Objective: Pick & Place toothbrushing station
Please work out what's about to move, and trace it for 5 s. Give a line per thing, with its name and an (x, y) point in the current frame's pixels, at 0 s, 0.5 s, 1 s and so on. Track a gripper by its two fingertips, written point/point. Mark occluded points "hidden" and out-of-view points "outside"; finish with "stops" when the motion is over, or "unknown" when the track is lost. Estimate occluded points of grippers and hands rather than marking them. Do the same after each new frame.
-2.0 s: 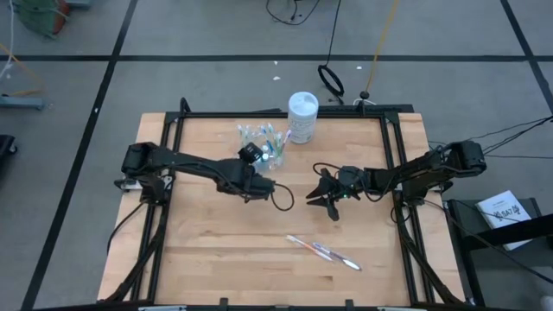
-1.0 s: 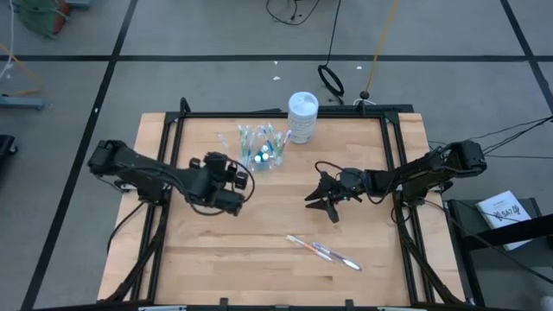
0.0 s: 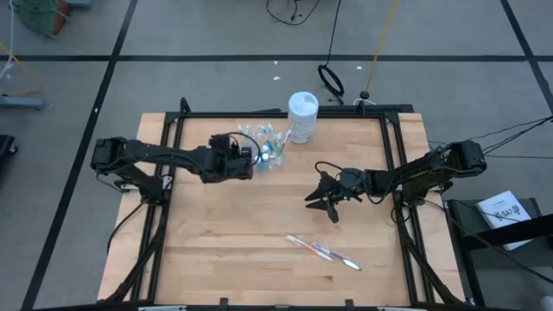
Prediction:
white and orange toothbrush: (309, 248) (309, 248) (309, 248) (309, 248) (309, 248) (309, 248) (308, 247) (304, 245) (298, 231) (283, 173) (276, 148)
robot's left gripper: (226, 142)/(233, 142) (240, 139)/(240, 139) (244, 152)/(244, 152) (244, 153)/(246, 154) (243, 151)/(250, 156) (245, 166)/(252, 172) (241, 151)/(249, 158) (245, 155)/(253, 162) (247, 169)/(254, 176) (237, 183)/(242, 193) (237, 179)/(242, 189)
robot's right gripper: (305, 206)/(305, 200) (305, 206)/(305, 200) (306, 206)/(306, 201) (306, 207)/(306, 201) (307, 207)/(306, 202) (305, 215)/(305, 209) (299, 241)/(299, 235) (297, 249)/(297, 238) (285, 236)/(285, 236) (277, 170)/(277, 170) (275, 138)/(275, 138)

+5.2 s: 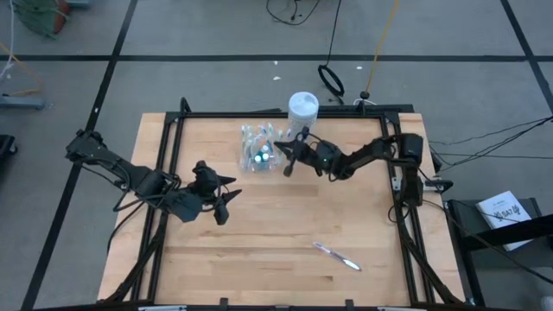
white and purple toothbrush: (337, 257) (337, 257) (337, 257) (337, 257) (337, 257) (334, 257) (329, 255) (319, 241) (309, 227) (301, 216) (303, 216)
robot's left gripper: (237, 179)/(242, 189) (237, 180)/(242, 190) (238, 185)/(243, 195) (238, 187)/(243, 198) (238, 187)/(243, 197) (238, 184)/(243, 194) (238, 181)/(244, 191) (238, 181)/(243, 191) (238, 182)/(244, 192) (259, 186)/(264, 197) (283, 197)/(286, 208)
robot's right gripper: (275, 142)/(275, 142) (275, 148)/(276, 147) (280, 155)/(284, 150) (301, 185)/(305, 178) (326, 236)/(327, 229) (320, 249)/(321, 241) (316, 246)/(316, 244) (307, 243)/(307, 243) (294, 229)/(294, 229) (292, 210)/(292, 210) (293, 211)/(293, 211)

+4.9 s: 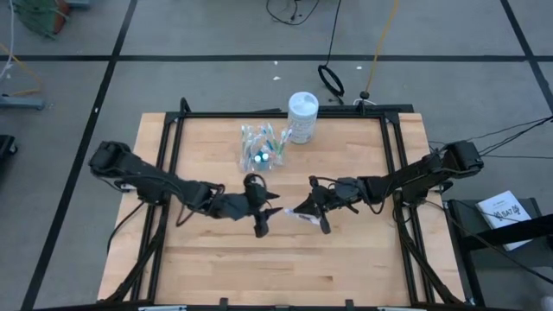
white and purple toothbrush: (302, 216) (303, 216) (303, 219) (291, 213) (277, 197) (242, 157) (231, 145) (237, 145) (243, 151) (245, 155) (242, 157)
robot's left gripper: (279, 196)/(282, 207) (288, 198)/(290, 209) (288, 202)/(288, 205) (288, 201)/(288, 202) (276, 191)/(276, 191) (238, 144)/(238, 144) (227, 137)/(227, 137) (234, 134)/(234, 134) (240, 144)/(241, 145) (241, 143)/(244, 149) (237, 139)/(242, 146)

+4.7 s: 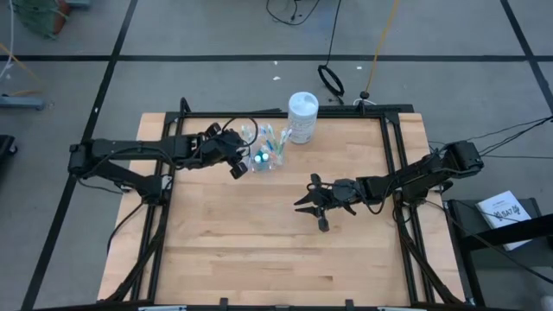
robot's left gripper: (241, 142)/(245, 149) (230, 136)/(235, 143) (197, 132)/(203, 139) (191, 137)/(196, 143) (208, 151)/(210, 159) (213, 158)/(215, 166) (216, 163)/(218, 171) stops
robot's right gripper: (295, 209)/(294, 205) (296, 209)/(295, 205) (321, 192)/(320, 189) (342, 186)/(341, 183) (353, 191)/(352, 188) (353, 186)/(353, 183) (353, 186)/(352, 183) (349, 189)/(349, 186) (345, 192)/(345, 190) stops

